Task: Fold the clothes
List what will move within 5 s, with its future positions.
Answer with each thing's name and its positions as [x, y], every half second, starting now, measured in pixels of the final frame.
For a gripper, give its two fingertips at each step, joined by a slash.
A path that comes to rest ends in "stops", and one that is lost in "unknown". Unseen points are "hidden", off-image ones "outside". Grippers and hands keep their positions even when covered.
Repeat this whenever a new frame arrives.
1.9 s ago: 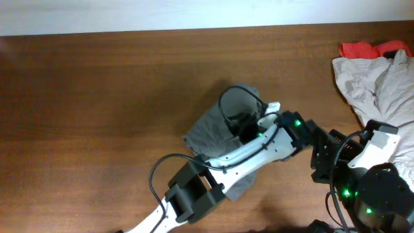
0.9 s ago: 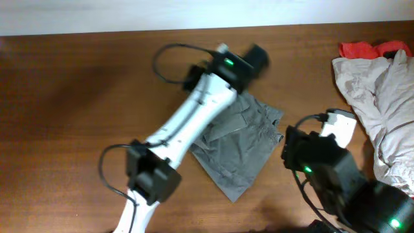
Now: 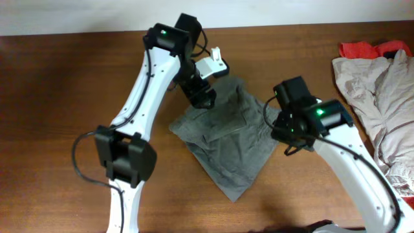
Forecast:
dark gray shorts: [228, 135] [224, 131] [206, 111] [206, 113] [206, 113] [205, 114] [220, 118] [256, 118] [252, 112] [240, 114] [238, 115]
robot's left gripper: [200, 87]/[213, 107] [207, 102]/[207, 103] [165, 97]/[166, 97] [159, 104]/[172, 104] [159, 105]/[171, 106] [159, 105]/[172, 106] [159, 104]/[173, 105] [161, 78]/[179, 78] [145, 58]/[166, 59] stops
robot's right gripper: [288, 135]/[288, 135] [275, 128]/[275, 128] [273, 125]/[273, 125] [246, 118]/[261, 119] [248, 107]/[264, 111] [235, 111]/[244, 112] [252, 119]/[252, 119] [290, 110]/[290, 110] [253, 93]/[254, 93] [214, 109]/[230, 109] [207, 104]/[225, 105]

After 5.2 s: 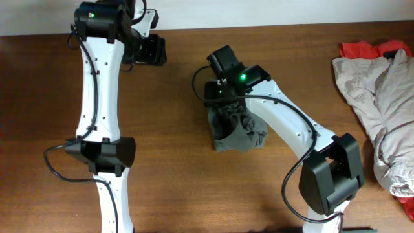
dark gray shorts: [237, 115] [237, 111] [237, 110] [237, 109] [228, 107] [221, 107] stops
robot's left gripper: [145, 58]/[166, 59] [145, 56]/[166, 57] [143, 56]/[165, 57] [142, 56]/[165, 57] [142, 56]/[164, 57] [140, 57]/[163, 58] [137, 58]/[152, 59] [154, 87]/[159, 86] [157, 86]/[161, 85] [158, 84]/[162, 84] [157, 80]/[162, 80]
robot's right gripper: [206, 99]/[224, 101] [195, 99]/[214, 96] [222, 89]/[240, 88] [273, 89]/[273, 89] [218, 76]/[218, 76] [226, 82]/[226, 82] [248, 71]/[248, 71] [202, 86]/[203, 86] [186, 102]/[186, 102] [225, 71]/[226, 71] [207, 89]/[207, 89]

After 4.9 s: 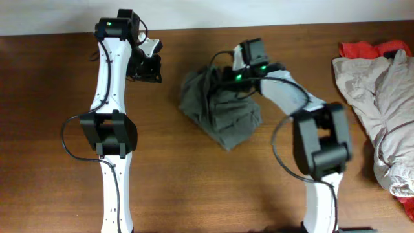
dark gray shorts: [220, 107] [215, 113] [209, 119] [205, 123] [202, 125] [200, 126] [200, 126] [202, 126] [205, 127] [208, 128] [211, 129]
robot's left gripper: [157, 80]/[162, 80] [159, 80]/[163, 80] [158, 73]/[162, 73] [155, 70]/[160, 70] [148, 64]/[153, 64] [147, 64]/[152, 64] [150, 64]/[156, 63] [171, 61]/[176, 61] [188, 91]/[188, 91] [180, 125]/[180, 125] [178, 125]/[178, 125]
robot's right gripper: [216, 83]/[216, 83] [194, 103]/[194, 103] [196, 92]/[196, 92] [186, 106]/[186, 106] [208, 91]/[208, 91] [179, 121]/[179, 121] [182, 125]/[183, 125] [216, 112]/[216, 112] [235, 125]/[235, 125] [226, 119]/[226, 119] [238, 145]/[238, 145]

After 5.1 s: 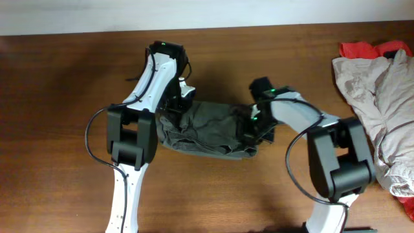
dark gray shorts: [212, 129] [207, 128] [202, 127] [207, 127] [217, 128] [217, 128] [216, 128] [216, 129] [216, 129] [216, 129] [228, 123]
robot's left gripper: [178, 125]/[178, 125] [166, 115]/[166, 115] [171, 112]/[171, 112] [166, 122]/[166, 122] [157, 124]/[157, 124] [187, 93]/[187, 93] [182, 146]/[182, 146] [169, 145]/[169, 145] [162, 96]/[178, 101] [184, 90]/[190, 94] [175, 90]/[182, 94]
robot's right gripper: [244, 143]/[244, 143] [244, 130]/[244, 130] [209, 112]/[209, 112] [231, 141]/[231, 141] [238, 137]/[238, 137] [237, 137]/[238, 137] [240, 135]/[240, 135] [252, 132]/[252, 132] [266, 104]/[278, 109] [256, 112]/[256, 112] [201, 141]/[201, 141]

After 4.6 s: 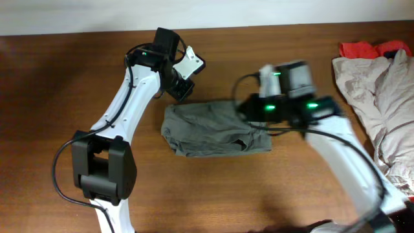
dark gray shorts: [216, 129] [231, 121] [251, 108] [251, 108] [257, 106] [259, 106] [250, 119] [239, 135] [239, 135] [238, 135] [241, 137]
robot's left gripper: [185, 88]/[190, 92] [173, 90]/[180, 94] [169, 87]/[179, 93] [176, 83]/[186, 89] [174, 82]/[184, 88] [162, 82]/[174, 88] [162, 87]/[173, 92] [161, 85]/[172, 91] [168, 84]/[186, 93] [207, 109]/[221, 121] [220, 125]/[230, 133]
robot's right gripper: [241, 109]/[241, 109] [204, 144]/[204, 144] [244, 117]/[244, 117] [224, 91]/[224, 91] [223, 143]/[223, 143] [216, 110]/[216, 110] [226, 112]/[226, 112] [224, 157]/[224, 157] [235, 114]/[251, 115] [260, 115]/[282, 119] [260, 116]/[282, 119]

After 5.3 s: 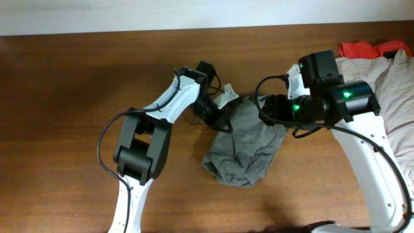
dark gray shorts: [246, 142] [224, 128] [155, 101] [97, 109] [81, 119] [68, 127] [68, 127] [70, 113] [74, 107] stops
robot's left gripper: [231, 131]/[231, 131] [215, 117]/[215, 117] [132, 105]/[132, 105] [76, 133]/[76, 133] [50, 149]/[52, 144] [38, 129]/[39, 127] [79, 141]/[79, 141] [95, 127]/[95, 127] [101, 112]/[104, 108] [53, 90]/[58, 87] [50, 118]/[51, 118]

